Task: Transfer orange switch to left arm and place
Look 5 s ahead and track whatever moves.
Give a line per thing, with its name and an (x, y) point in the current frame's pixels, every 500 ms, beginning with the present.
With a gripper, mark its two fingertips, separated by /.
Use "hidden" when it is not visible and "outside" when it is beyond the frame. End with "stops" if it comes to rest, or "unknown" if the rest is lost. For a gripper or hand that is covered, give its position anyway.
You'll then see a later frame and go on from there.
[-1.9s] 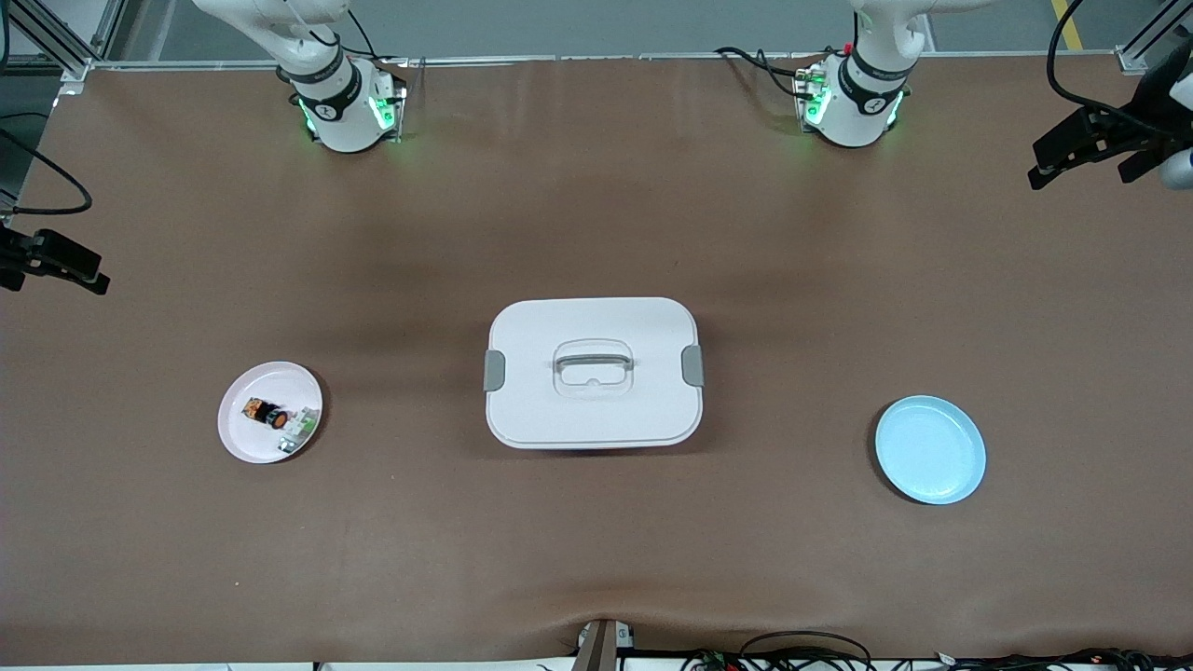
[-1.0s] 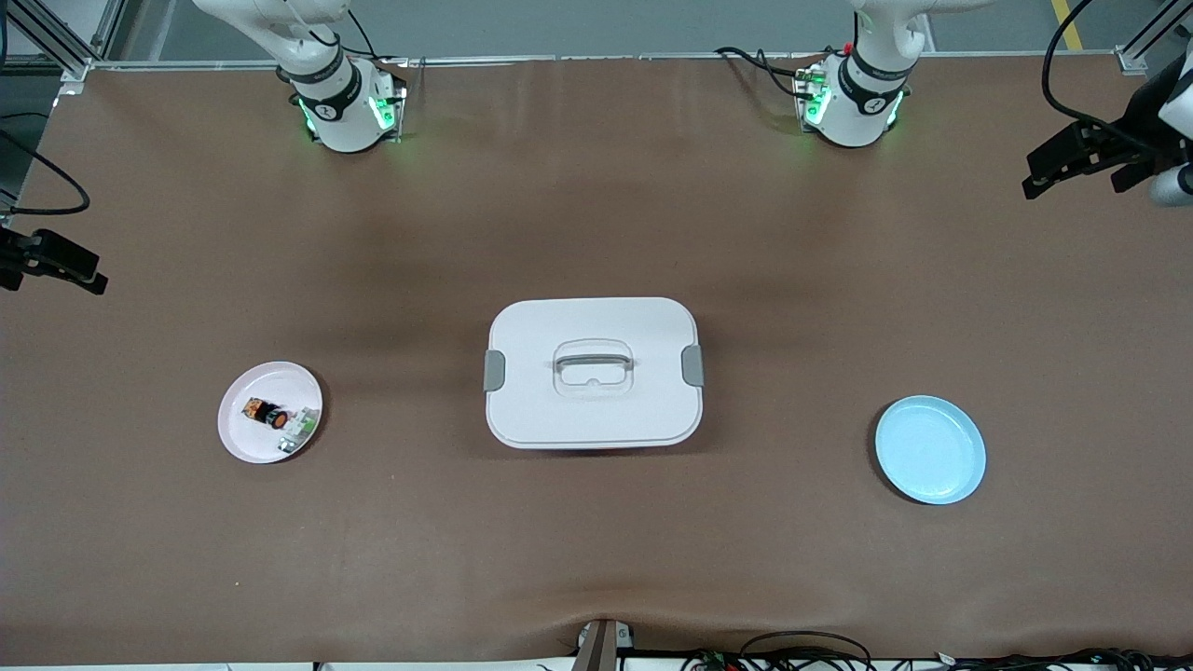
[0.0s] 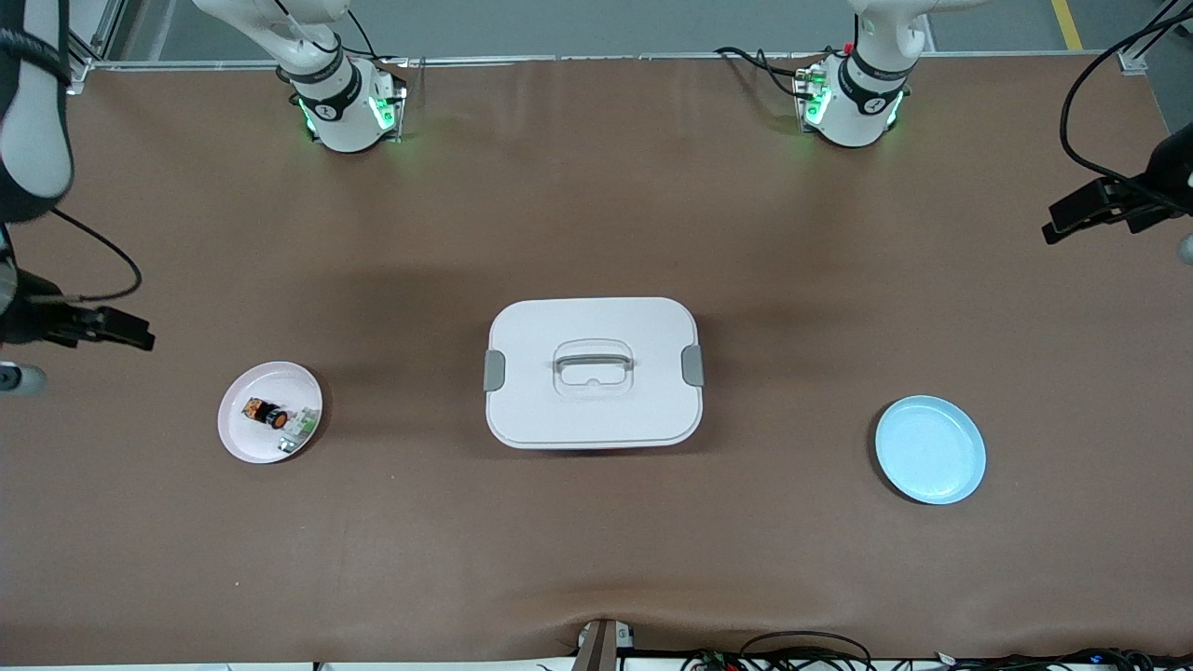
robot's left gripper: (1047, 237)/(1123, 227) (1035, 293)/(1107, 282) (1019, 338)/(1087, 327) (1006, 344)/(1072, 330) (975, 353)/(1041, 337) (959, 354)/(1025, 336) (945, 355)/(1010, 335) (926, 357)/(989, 333) (884, 363)/(942, 334) (866, 360)/(919, 330) (852, 363)/(899, 327)
robot's right gripper: (78, 340)/(147, 343) (138, 395)/(196, 404) (178, 415)/(227, 428) (206, 420)/(248, 435) (226, 412)/(267, 427) (232, 406)/(274, 420) (232, 402)/(274, 417) (236, 402)/(278, 416) (241, 404)/(282, 418) (249, 406)/(281, 417) (251, 403)/(282, 413)

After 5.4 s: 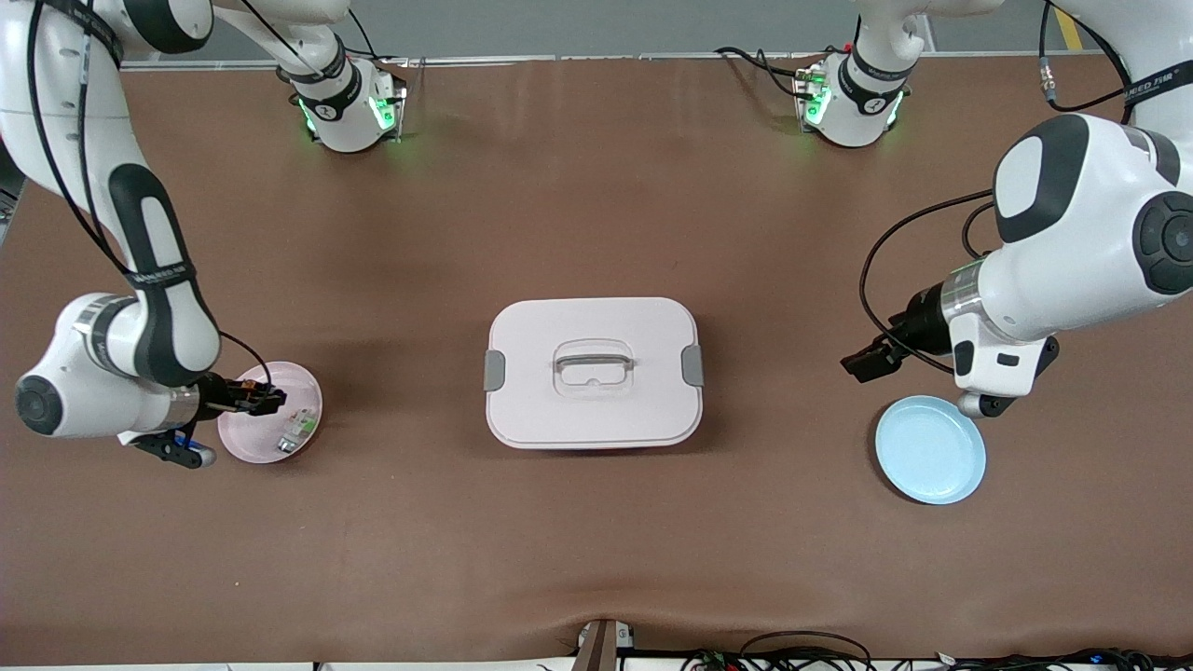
orange and black switch: (265, 395) (274, 369) (326, 359) (378, 349) (430, 339) (493, 327) (556, 315) (611, 304) stops
robot's left gripper: (847, 365)/(891, 326) (839, 362)/(882, 324) (806, 352)/(849, 315) (731, 323)/(783, 301) (687, 308)/(747, 313) (650, 300)/(706, 320) (610, 322)/(662, 341) (586, 317)/(635, 336) (589, 314)/(638, 331) (601, 296)/(649, 314) (603, 303)/(646, 318)
robot's right gripper: (249, 386)/(280, 397) (263, 356)/(291, 371) (311, 337)/(333, 360) (373, 320)/(393, 351) (428, 319)/(445, 355) (515, 312)/(528, 354) (582, 302)/(589, 346) (616, 293)/(622, 338) stops

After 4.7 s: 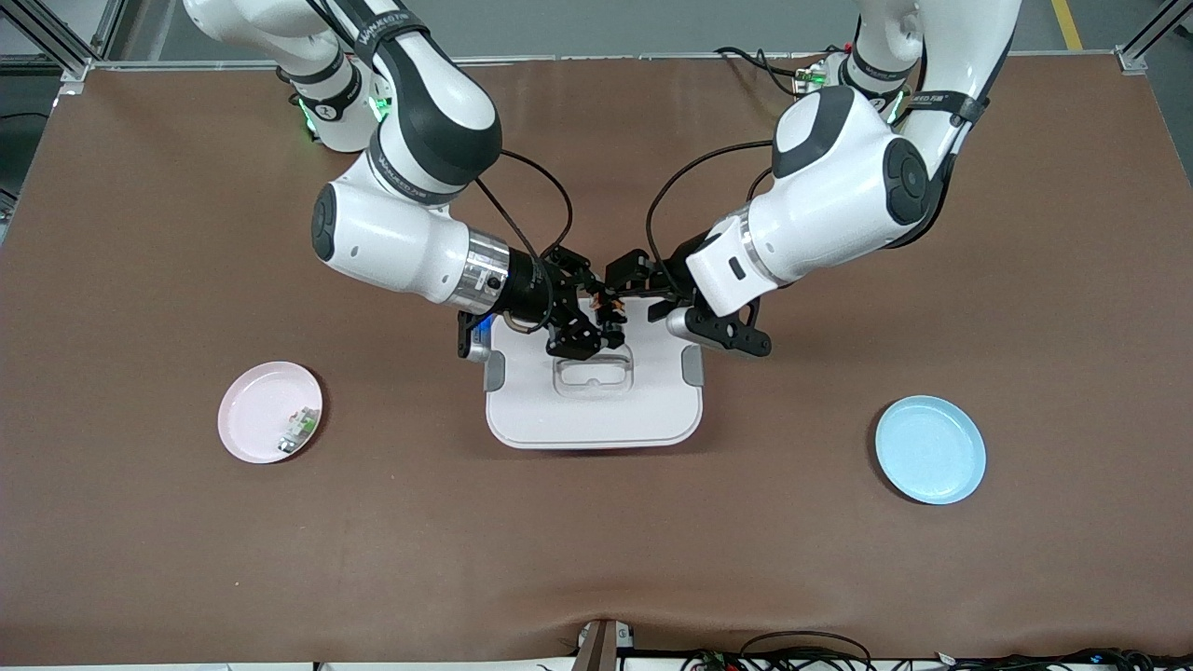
orange and black switch: (608, 304) (608, 304) (608, 305) (608, 305) (610, 309) (633, 322) (733, 355) (866, 394) (936, 423) (954, 436) (957, 450)
robot's left gripper: (601, 296)/(648, 313) (600, 306)/(643, 321) (593, 313)/(633, 326) (590, 313)/(611, 320) (591, 313)/(611, 320) (613, 316)/(633, 323) (705, 346)/(724, 349) (849, 391)/(868, 395) (916, 419)/(936, 425) (950, 429)/(966, 443) (960, 446)/(971, 465)
robot's right gripper: (614, 296)/(620, 341) (614, 297)/(619, 341) (614, 297)/(619, 341) (614, 297)/(620, 341) (615, 296)/(620, 341) (609, 289)/(616, 348) (552, 286)/(572, 339) (436, 286)/(475, 313) (363, 303)/(412, 315) (254, 309)/(309, 316) (188, 300)/(244, 306)

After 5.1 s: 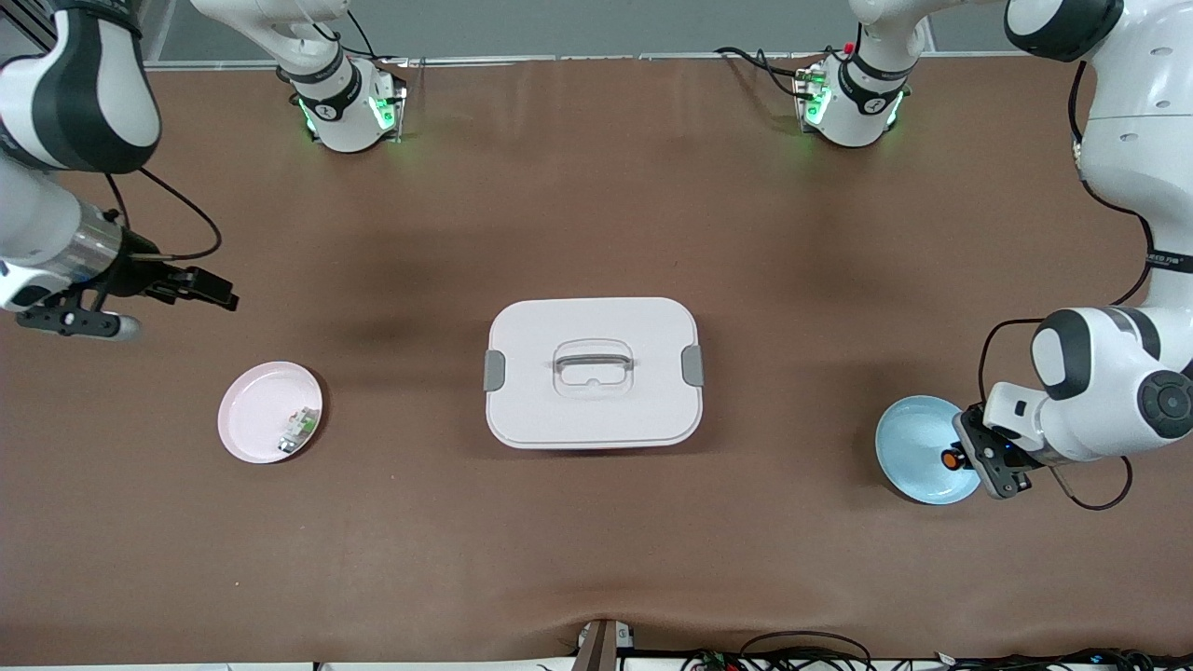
orange and black switch: (958, 453) (940, 455) stops
robot's left gripper: (957, 447)/(967, 466) (938, 448)/(945, 467) (933, 442)/(939, 467) (950, 432)/(974, 485) (962, 400)/(1011, 445) (967, 389)/(1028, 418) (1004, 378)/(1072, 385) (1058, 363)/(1129, 359) (1085, 313)/(1164, 304) (1114, 264)/outside (1114, 244)/outside
robot's right gripper: (176, 297)/(232, 304) (138, 283)/(197, 289) (90, 273)/(156, 280) (67, 279)/(136, 284) (69, 280)/(138, 282) (85, 285)/(151, 288) (73, 273)/(141, 276) (60, 271)/(131, 274) stops

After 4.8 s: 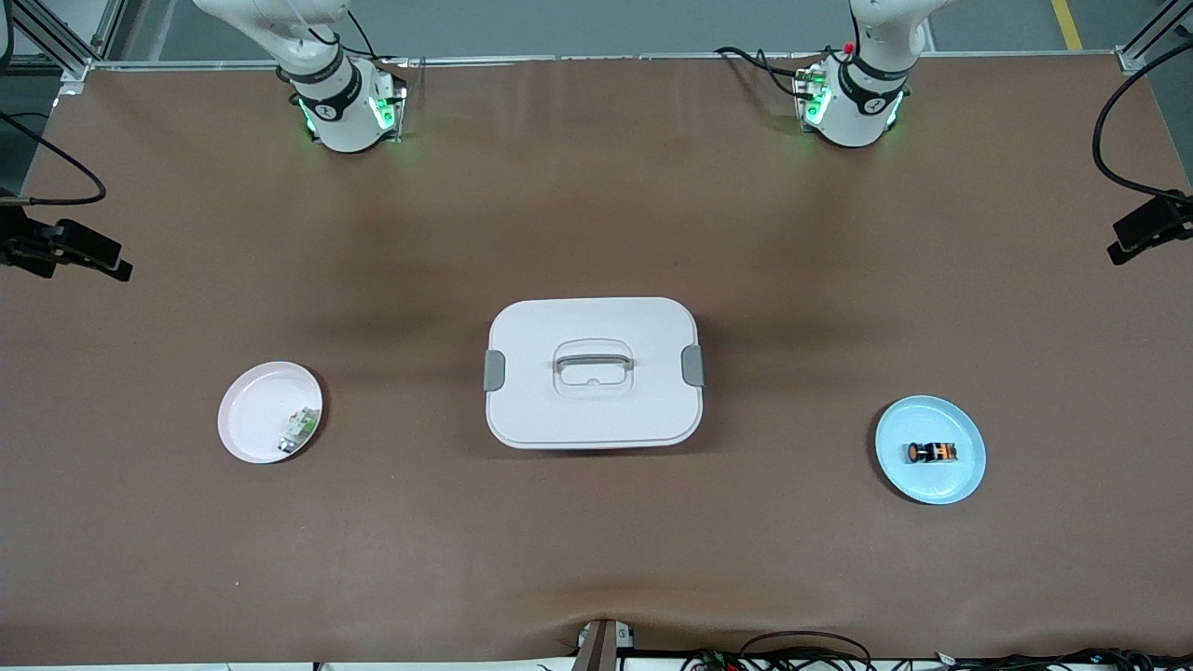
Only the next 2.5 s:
robot's left gripper: (1116, 259)/outside (1090, 223)/(1174, 212) (1056, 200)/(1139, 192) (1037, 191)/(1121, 186) (1025, 191)/(1109, 188) (1027, 204)/(1110, 200)

